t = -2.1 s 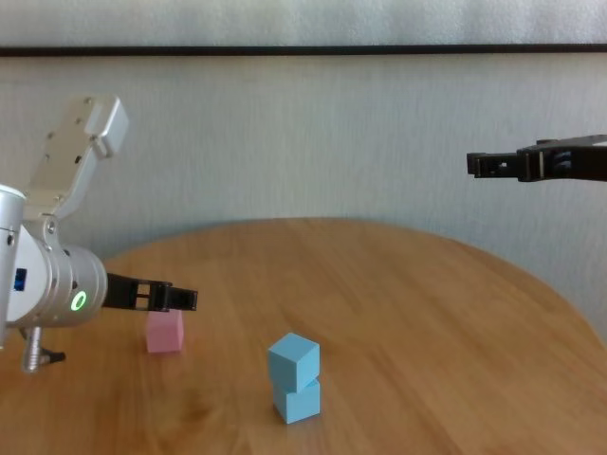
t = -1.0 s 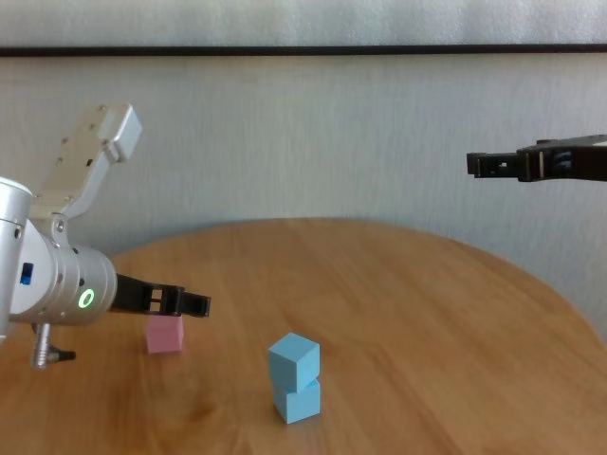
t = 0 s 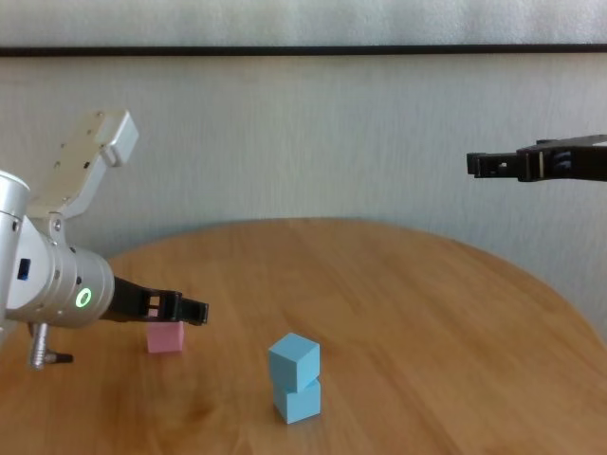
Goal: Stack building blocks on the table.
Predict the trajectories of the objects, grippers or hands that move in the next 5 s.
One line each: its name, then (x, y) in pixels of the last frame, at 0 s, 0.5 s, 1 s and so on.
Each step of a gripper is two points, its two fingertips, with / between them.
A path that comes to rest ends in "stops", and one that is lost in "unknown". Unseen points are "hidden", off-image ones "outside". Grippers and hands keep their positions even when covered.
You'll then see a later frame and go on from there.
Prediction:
pink cube: (165, 331) (165, 331) (165, 331) (165, 331) (165, 330) (168, 328) (183, 313) (191, 283) (198, 257) (258, 260) (282, 295)
robot's left gripper: (129, 309)/(198, 312) (132, 312)/(200, 316) (132, 314)/(201, 317) (135, 314)/(198, 317) (146, 314)/(188, 316) (155, 313)/(182, 315) (173, 290)/(198, 295) (173, 259)/(196, 270) (196, 229)/(218, 244) (253, 230)/(274, 246) (286, 257)/(306, 276)

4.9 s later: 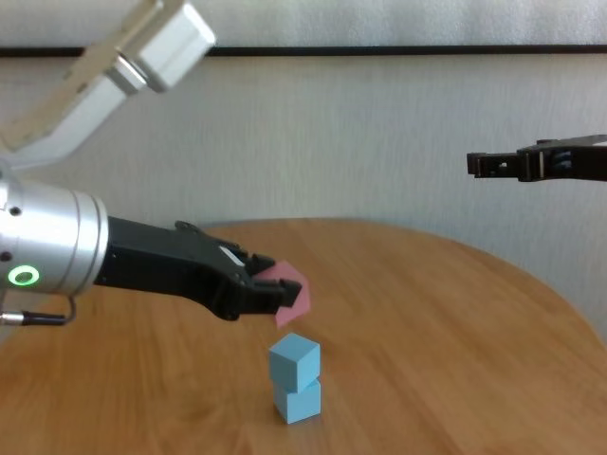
pink cube: (282, 294) (284, 302) (285, 310) (289, 313) (286, 319) (289, 323) (291, 322) (291, 322) (291, 323) stops
robot's left gripper: (281, 252)/(302, 270) (295, 272)/(314, 292) (293, 283)/(311, 303) (290, 284)/(308, 302) (290, 288)/(308, 307) (293, 291)/(310, 310) (294, 291)/(311, 310) (295, 291)/(312, 309) (297, 292)/(315, 310) (297, 295)/(314, 313) (295, 296)/(315, 316)

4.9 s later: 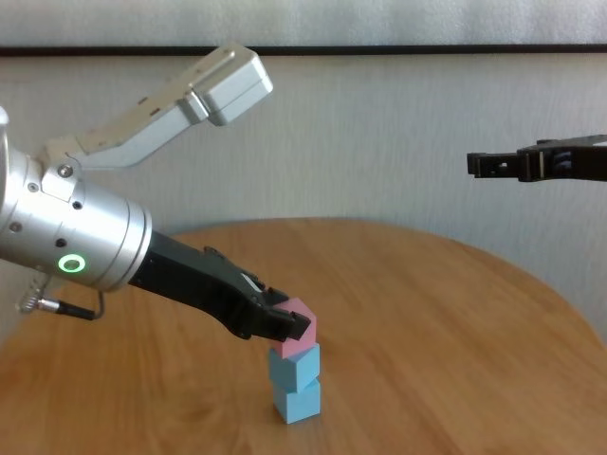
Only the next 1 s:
robot's left gripper: (296, 296)/(314, 316) (294, 289)/(321, 318) (294, 248)/(338, 283)

